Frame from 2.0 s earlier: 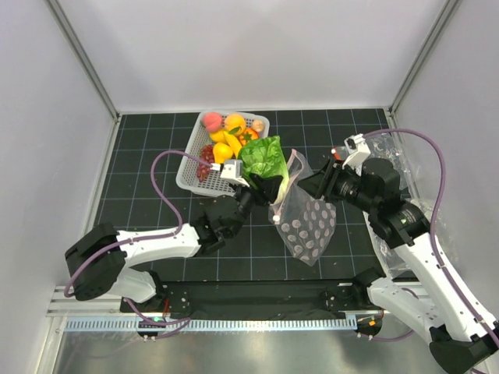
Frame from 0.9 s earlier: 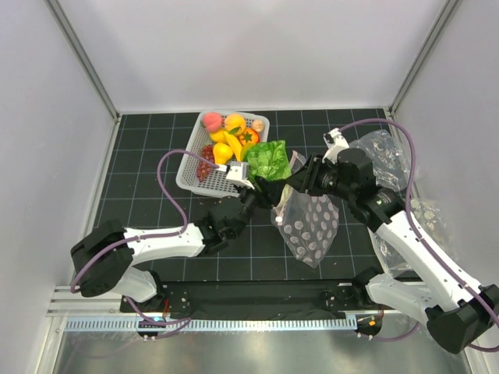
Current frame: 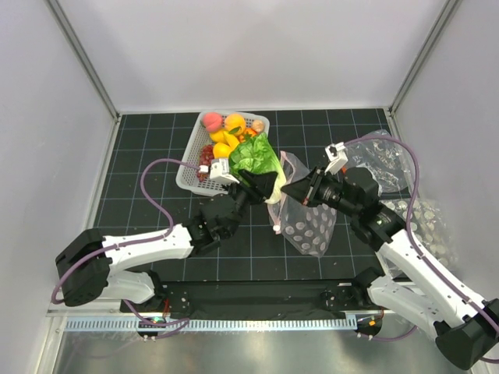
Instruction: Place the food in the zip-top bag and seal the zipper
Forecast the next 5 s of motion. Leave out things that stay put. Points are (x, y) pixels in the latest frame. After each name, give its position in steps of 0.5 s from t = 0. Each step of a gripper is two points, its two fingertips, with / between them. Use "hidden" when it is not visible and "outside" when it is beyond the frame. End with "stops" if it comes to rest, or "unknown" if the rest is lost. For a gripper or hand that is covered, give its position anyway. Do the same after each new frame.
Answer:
green lettuce head: (258, 166) (274, 176) (287, 179) (283, 175) (284, 172) (283, 175) (278, 177) (271, 178) (276, 179) (276, 185) (273, 190)
polka-dot zip-top bag with pink zipper: (302, 207) (317, 225) (320, 227) (317, 221) (320, 221) (311, 224) (308, 222) (310, 219) (312, 224) (312, 231) (311, 236)
robot's left gripper: (265, 174)/(275, 172) (277, 186)/(287, 183) (289, 189)/(302, 190) (286, 185)/(300, 190) (287, 183)/(299, 189) (288, 189)/(296, 192) (273, 185)/(284, 182) (273, 188)/(284, 183) (282, 188)/(294, 185) (273, 197)/(284, 195) (272, 200)/(283, 197)
robot's right gripper: (283, 188)/(283, 188) (285, 188)/(286, 188) (301, 176)/(301, 177) (291, 169)/(291, 169) (293, 167)/(293, 167) (296, 175)/(296, 175) (289, 183)/(289, 183) (286, 184)/(286, 184) (292, 179)/(293, 179) (282, 184)/(288, 187) (296, 208)/(308, 207)

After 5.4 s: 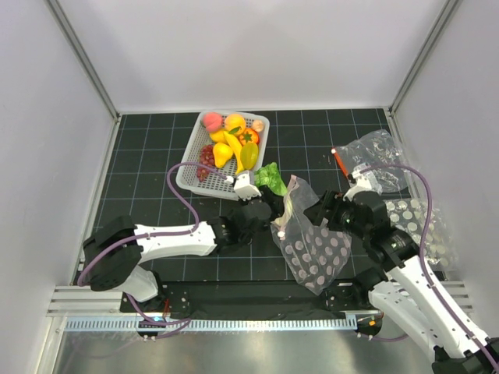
green lettuce head: (274, 191) (273, 192) (272, 194) (268, 193) (263, 192) (265, 195) (270, 199) (275, 201) (280, 203) (283, 203) (289, 201)
polka-dot zip-top bag with pink zipper: (312, 236) (309, 240) (305, 243) (298, 244) (291, 245) (293, 250) (300, 256) (301, 256) (302, 258) (305, 256) (314, 250)
robot's left gripper: (272, 200)/(283, 197) (271, 202)/(282, 198) (269, 203)/(281, 200) (260, 197)/(270, 192) (259, 199)/(271, 194) (261, 207)/(273, 203) (267, 208)/(278, 204) (275, 209)/(286, 207) (279, 214)/(290, 213) (279, 212)/(290, 212) (286, 211)/(298, 213)
robot's right gripper: (305, 211)/(324, 214) (297, 221)/(311, 220) (289, 233)/(294, 231) (280, 228)/(280, 228) (278, 224)/(278, 224) (279, 225)/(289, 219) (292, 197)/(316, 194) (290, 193)/(315, 190) (297, 205)/(318, 201) (301, 205)/(305, 204) (298, 195)/(298, 195)

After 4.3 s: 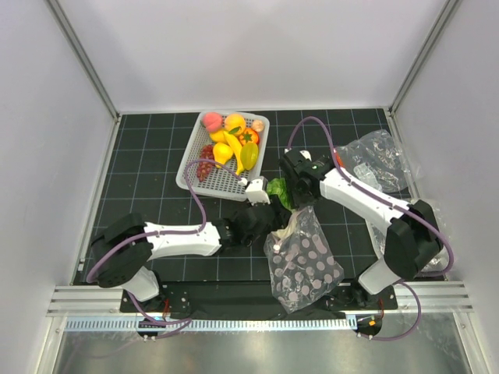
green lettuce head: (281, 204) (287, 202) (293, 198) (298, 193) (297, 188) (295, 188) (295, 190) (292, 189) (293, 185) stops
polka-dot zip-top bag with pink zipper: (302, 259) (311, 252) (318, 241) (320, 228) (323, 216) (321, 216) (316, 219) (320, 215) (324, 209) (327, 204) (328, 204)
robot's left gripper: (279, 212)/(290, 212) (282, 212)/(294, 213) (297, 208)/(308, 215) (296, 202)/(309, 209) (290, 195)/(303, 198) (288, 196)/(313, 206) (286, 206)/(297, 211) (289, 208)/(294, 211) (294, 202)/(302, 206) (287, 194)/(296, 199) (288, 198)/(297, 204)
robot's right gripper: (299, 206)/(311, 204) (298, 200)/(298, 200) (293, 184)/(293, 184) (288, 178)/(288, 178) (300, 170)/(300, 170) (302, 170)/(302, 170) (303, 169)/(303, 169) (296, 173)/(296, 174) (299, 171)/(299, 171) (298, 165)/(298, 165) (288, 171)/(288, 171)

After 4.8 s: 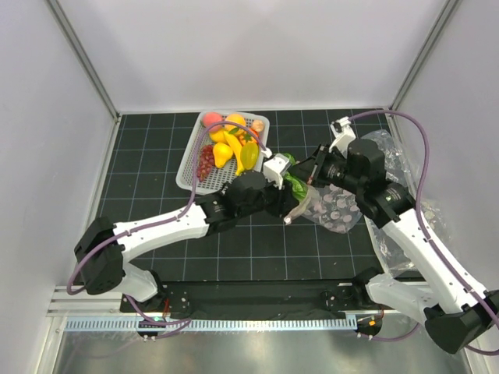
green lettuce head: (295, 184) (295, 186) (295, 187) (296, 195) (288, 196) (287, 195) (290, 196) (292, 197) stops
polka-dot zip-top bag with pink zipper: (327, 203) (328, 206) (328, 208) (339, 190) (336, 190) (333, 190) (333, 187) (335, 183) (337, 180) (339, 176) (335, 174)
robot's left gripper: (289, 196)/(298, 202) (288, 200)/(297, 206) (275, 203)/(293, 213) (267, 199)/(288, 212) (250, 207)/(274, 218) (254, 217)/(277, 223) (258, 212)/(281, 219) (267, 199)/(288, 206) (277, 205)/(283, 207) (290, 210)/(290, 210) (293, 207)/(293, 207)
robot's right gripper: (289, 170)/(289, 170) (292, 176)/(292, 176) (295, 175)/(295, 175) (295, 174)/(295, 174) (291, 177)/(291, 177) (288, 178)/(297, 183) (295, 176)/(311, 179) (288, 189)/(304, 189) (297, 190)/(297, 190) (299, 187)/(300, 187) (295, 185)/(296, 185)

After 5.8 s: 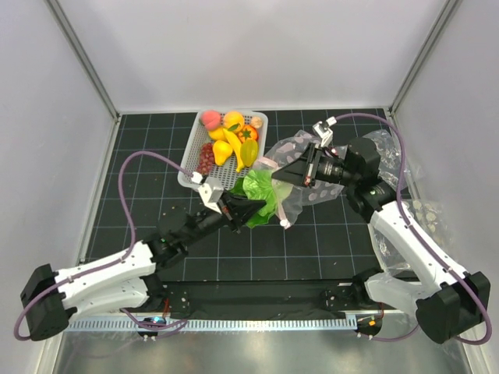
green lettuce head: (262, 196) (255, 206) (253, 218) (254, 216) (256, 215) (257, 214) (256, 215) (257, 216) (257, 218) (256, 218) (267, 211)
polka-dot zip-top bag with pink zipper: (302, 176) (294, 192) (290, 215) (294, 203) (298, 200) (299, 199) (300, 200) (300, 201) (301, 203) (292, 209) (293, 231)
robot's left gripper: (265, 200)/(265, 200) (256, 214)/(256, 214) (247, 223)/(247, 223) (247, 222)/(247, 222) (248, 222)/(248, 222) (249, 224)/(249, 224) (243, 225)/(243, 225) (247, 225)/(247, 225) (250, 227)/(250, 227) (255, 224)/(255, 224) (272, 203)/(272, 203)
robot's right gripper: (272, 176)/(273, 176) (253, 199)/(253, 200) (253, 209)/(264, 210) (262, 215)/(282, 209) (257, 242)/(279, 229) (255, 250)/(279, 237) (253, 246)/(274, 235) (254, 244)/(273, 236) (264, 240)/(267, 239) (256, 247)/(259, 245) (259, 243)/(262, 240)

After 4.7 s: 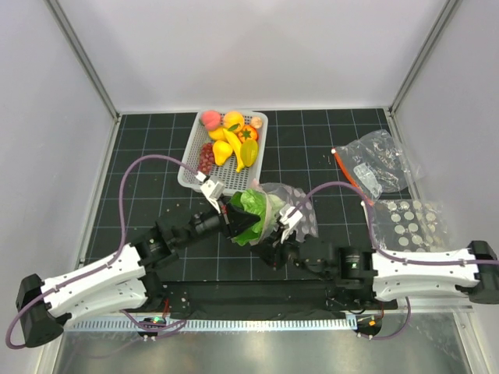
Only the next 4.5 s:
green lettuce head: (257, 214) (277, 209) (279, 233) (273, 235) (273, 232) (286, 249) (292, 257) (285, 247) (276, 239) (270, 247)
polka-dot zip-top bag with pink zipper: (285, 214) (300, 248) (302, 270) (292, 275) (284, 274) (289, 281) (312, 281) (312, 276) (295, 268) (290, 278)
robot's left gripper: (259, 216)/(259, 216) (289, 195)/(289, 195) (288, 220)/(291, 222) (270, 204)/(283, 213) (250, 193)/(263, 200) (286, 231)/(287, 234) (286, 236)/(287, 241) (277, 230)/(279, 237) (266, 221)/(270, 223) (250, 234)/(255, 236)
robot's right gripper: (252, 247)/(254, 244) (262, 241)/(264, 238) (280, 244)/(282, 241) (272, 237)/(275, 233) (270, 229)/(273, 225) (271, 231)/(273, 227) (282, 226)/(285, 222) (278, 225)/(281, 222) (264, 226)/(267, 223) (254, 266)/(264, 243)

